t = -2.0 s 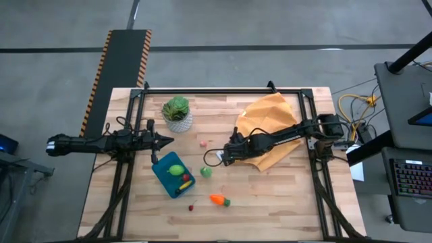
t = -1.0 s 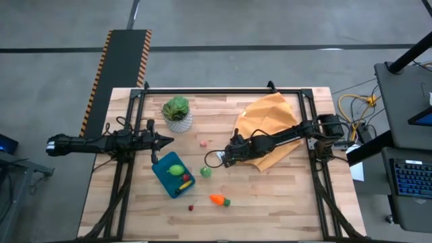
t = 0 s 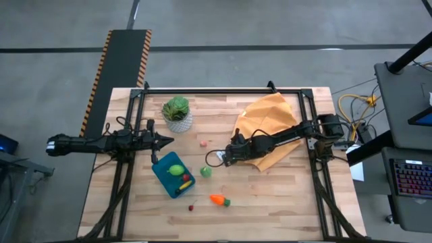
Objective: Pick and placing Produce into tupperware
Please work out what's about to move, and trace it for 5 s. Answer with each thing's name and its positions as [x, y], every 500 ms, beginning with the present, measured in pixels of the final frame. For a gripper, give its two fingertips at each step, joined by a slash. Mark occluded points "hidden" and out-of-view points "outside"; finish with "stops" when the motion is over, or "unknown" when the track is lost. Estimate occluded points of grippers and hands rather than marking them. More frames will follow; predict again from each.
right gripper: [236, 146]/[232, 159] [236, 147]/[231, 159] [236, 145]/[231, 160] [234, 144]/[228, 160] [231, 143]/[226, 161] [229, 143]/[226, 161] [228, 145]/[228, 162] [227, 146]/[231, 163] [227, 150]/[232, 161] [226, 152]/[231, 161] [213, 151]/[216, 161]

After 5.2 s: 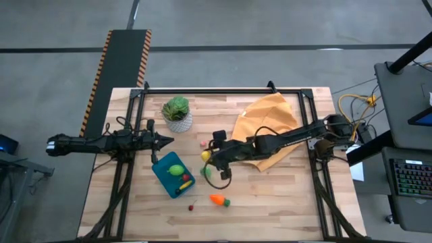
yellow lemon: [206, 156] [203, 160] [205, 159] [207, 159] [211, 161] [222, 167] [229, 176] [228, 171] [222, 152] [219, 148] [204, 158]
right gripper: [205, 151]/[207, 162] [200, 154]/[201, 167] [202, 153]/[203, 166] [203, 153]/[205, 165] [208, 155]/[210, 168] [218, 162]/[221, 175] [223, 172]/[230, 184] [223, 166]/[228, 179] [219, 146]/[219, 159] [217, 141]/[216, 154] [201, 152]/[201, 165]

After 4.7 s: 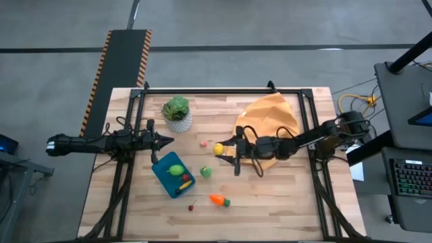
yellow lemon: [218, 149] [196, 163] [180, 171] [179, 174] [181, 178] stops
right gripper: [215, 143]/[215, 156] [193, 157]/[194, 170] [179, 165]/[181, 177] [177, 169]/[181, 180] [179, 172]/[183, 183] [181, 173]/[185, 184] [182, 173]/[186, 184] [179, 170]/[185, 186] [176, 168]/[182, 185] [173, 166]/[178, 182] [180, 148]/[183, 164]

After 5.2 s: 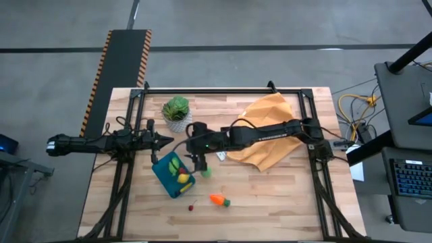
small pink peach: hidden [203, 144] [203, 144] [203, 144] [203, 144] [203, 144] [203, 144] [203, 144] hidden hidden [197, 166]
right gripper: [182, 141]/[184, 157] [195, 135]/[194, 148] [204, 131]/[202, 144] [203, 135]/[200, 150] [204, 137]/[201, 151] [205, 138]/[202, 150] [205, 140]/[203, 146] [203, 141]/[202, 147] [199, 145]/[198, 150] [198, 155]/[198, 160] [198, 163]/[199, 168]

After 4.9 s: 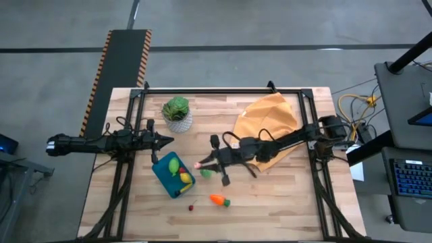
small pink peach: [197, 165] [195, 168] [180, 176] [175, 178] [174, 171] [174, 172] [175, 175] [175, 178] [174, 180] [172, 181] [170, 183]
right gripper: [198, 163]/[198, 168] [195, 165]/[196, 170] [181, 172]/[183, 178] [175, 175]/[178, 180] [175, 168]/[176, 173] [175, 167]/[176, 174] [175, 167]/[177, 175] [175, 167]/[177, 177] [181, 171]/[182, 183] [187, 175]/[188, 189] [193, 180]/[194, 196]

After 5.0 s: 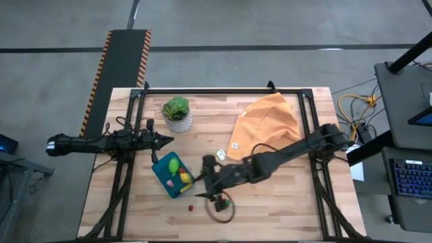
right gripper: [193, 180]/[194, 196] [205, 190]/[208, 204] [196, 208]/[201, 222] [199, 200]/[203, 219] [213, 192]/[215, 209] [217, 192]/[216, 207] [218, 194]/[216, 206] [218, 195]/[216, 205] [218, 196]/[217, 204] [218, 197]/[219, 205] [219, 198]/[221, 206]

